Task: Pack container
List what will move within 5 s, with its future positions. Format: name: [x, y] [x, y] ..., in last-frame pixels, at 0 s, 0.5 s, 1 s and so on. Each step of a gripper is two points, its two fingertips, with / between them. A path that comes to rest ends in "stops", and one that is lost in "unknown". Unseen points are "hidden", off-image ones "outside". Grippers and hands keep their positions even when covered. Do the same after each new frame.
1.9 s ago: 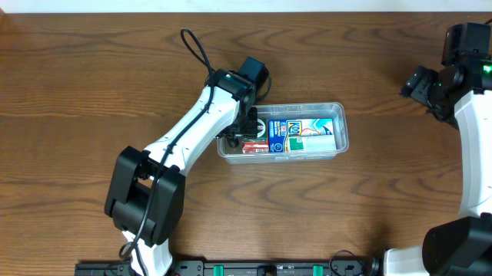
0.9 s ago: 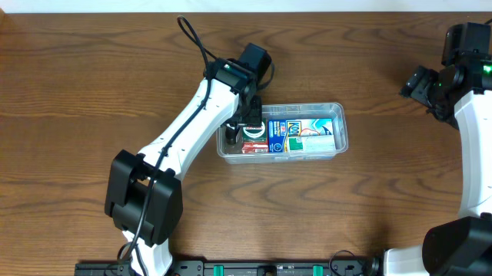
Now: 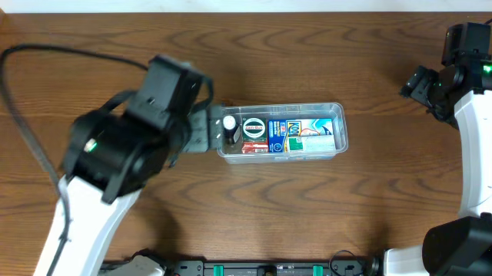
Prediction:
robot's left gripper: [161, 125]/[212, 124] [148, 149]/[198, 149] [133, 144]/[174, 133] [111, 157]/[146, 141] [112, 165]/[145, 149] [113, 165]/[147, 151] stops
robot's right gripper: [413, 92]/[452, 115] [413, 92]/[452, 115] [412, 92]/[451, 115] [412, 92]/[451, 115] [412, 92]/[451, 115] [412, 92]/[451, 115] [412, 92]/[451, 115] [412, 92]/[451, 115] [412, 92]/[451, 115] [412, 92]/[451, 115] [411, 109]/[452, 134]

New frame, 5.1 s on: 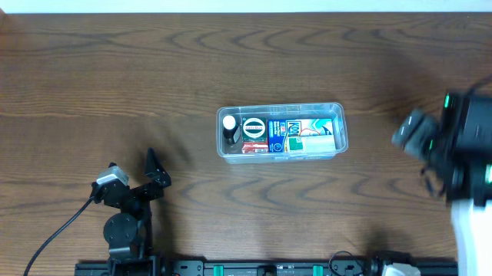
robot's left gripper: [114, 164]/[149, 151] [114, 164]/[149, 151] [114, 164]/[149, 151] [114, 164]/[149, 151] [114, 164]/[149, 151] [114, 164]/[149, 151] [114, 164]/[149, 151] [114, 164]/[149, 151] [115, 164]/[151, 151] [122, 160]/[161, 153] [123, 157]/[164, 155]
robot's right gripper: [406, 127]/[449, 152] [402, 154]/[441, 177] [369, 142]/[407, 147] [362, 153]/[399, 157] [365, 152]/[404, 155] stops

